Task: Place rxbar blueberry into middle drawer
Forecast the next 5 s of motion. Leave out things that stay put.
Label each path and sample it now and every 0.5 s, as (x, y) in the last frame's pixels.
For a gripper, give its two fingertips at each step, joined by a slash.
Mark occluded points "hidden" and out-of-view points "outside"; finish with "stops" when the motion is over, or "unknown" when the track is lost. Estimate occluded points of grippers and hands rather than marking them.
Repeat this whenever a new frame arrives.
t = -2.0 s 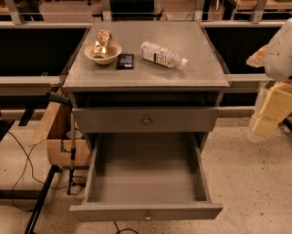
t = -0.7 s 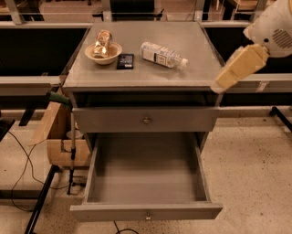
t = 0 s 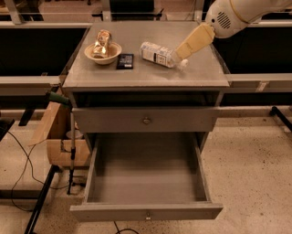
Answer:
robot gripper with yellow fingers: (174, 58)/(208, 23) (172, 58)/(208, 24) (162, 60)/(201, 27) (148, 61)/(194, 33) (137, 62)/(191, 41) (132, 56)/(189, 45) (119, 49)/(177, 53) (108, 49)/(167, 61) (106, 48)/(166, 60) (102, 48)/(161, 58) (94, 48)/(151, 54)

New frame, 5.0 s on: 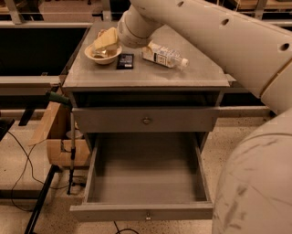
robot gripper with yellow fingers: (94, 48)/(151, 54) (89, 51)/(147, 56) (88, 53)/(144, 58) (87, 53)/(142, 58) (90, 55)/(143, 59) (96, 58)/(148, 61) (99, 60)/(150, 61) (100, 61)/(152, 62) (101, 62)/(152, 62) (101, 64)/(151, 62) (101, 65)/(149, 63)

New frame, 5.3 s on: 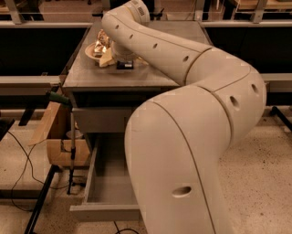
dark blue rxbar: (125, 61) (125, 61) (125, 61) (125, 62) (125, 62) (125, 62) (125, 63) (128, 62) (132, 58) (139, 63) (141, 71)
robot gripper with yellow fingers: (100, 66)/(148, 64) (103, 64)/(146, 63) (108, 65)/(146, 64) (110, 66)/(145, 64) (115, 65)/(142, 64) (116, 65)/(137, 63) (116, 65)/(134, 64) (120, 65)/(138, 63) (125, 62)/(144, 60) (132, 66)/(151, 63) (137, 75)/(154, 71)

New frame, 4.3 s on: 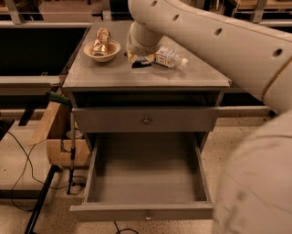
dark blue rxbar: (138, 60) (140, 68) (139, 76) (137, 84) (135, 91) (131, 116) (128, 140) (125, 160) (124, 169) (125, 174) (127, 173)
robot gripper with yellow fingers: (131, 63)/(151, 61) (135, 72)/(153, 68) (136, 80)/(152, 77) (134, 88)/(150, 85) (132, 96)/(147, 94) (128, 120)/(143, 118) (124, 144)/(139, 143) (120, 163)/(135, 163) (120, 170)/(134, 171) (120, 175)/(135, 178) (122, 174)/(136, 178)

